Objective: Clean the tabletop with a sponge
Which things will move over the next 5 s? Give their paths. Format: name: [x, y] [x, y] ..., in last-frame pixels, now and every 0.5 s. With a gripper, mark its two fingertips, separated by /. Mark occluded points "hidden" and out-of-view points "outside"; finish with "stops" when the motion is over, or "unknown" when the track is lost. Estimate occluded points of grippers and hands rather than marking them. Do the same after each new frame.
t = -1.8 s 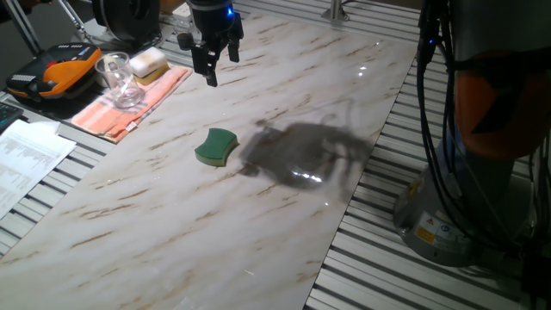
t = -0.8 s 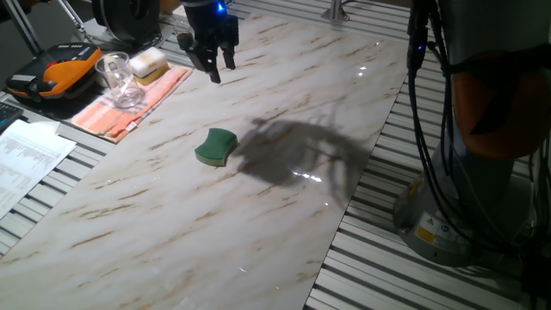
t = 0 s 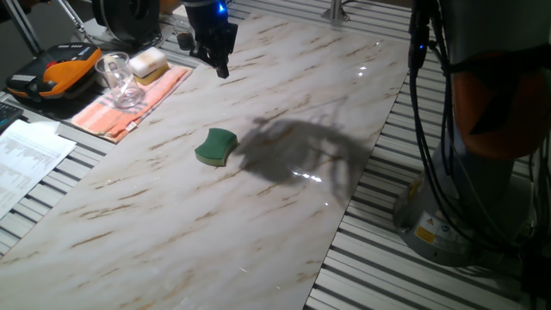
gripper: [223, 75]/[224, 75] [223, 75]/[223, 75] [223, 76]/[223, 76] [221, 79]/[221, 79] [217, 89]/[217, 89] [212, 98]/[212, 98] [209, 104]/[209, 104] [209, 112]/[209, 112] [208, 117]/[208, 117] stops

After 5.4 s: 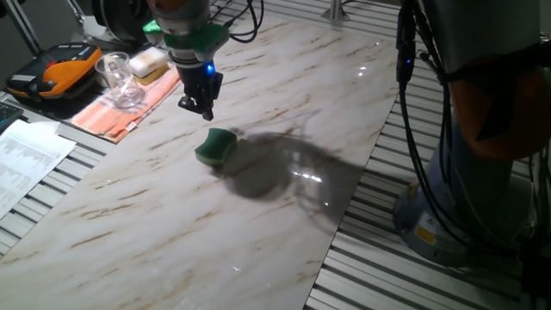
gripper: [208, 117]/[208, 117] [203, 119]/[203, 119] [200, 129]/[200, 129] [201, 133]/[201, 133] [201, 135]/[203, 133] [199, 140]/[206, 131] [197, 144]/[210, 126] [198, 145]/[212, 126] [201, 146]/[214, 127] [205, 151]/[217, 132] [204, 150]/[217, 132]

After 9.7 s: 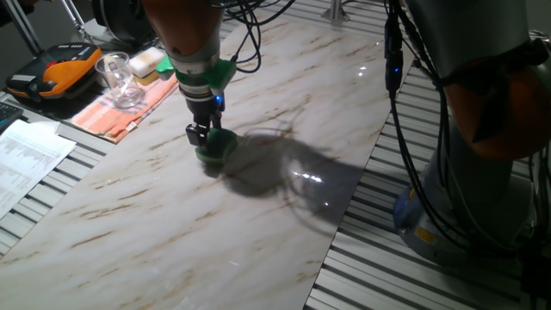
gripper: [204, 147]/[216, 129] [206, 145]/[214, 131] [208, 142]/[213, 134] [209, 144]/[216, 132] [211, 145]/[216, 135] [211, 145]/[216, 136] [211, 146]/[216, 138] [211, 148]/[216, 140] stops

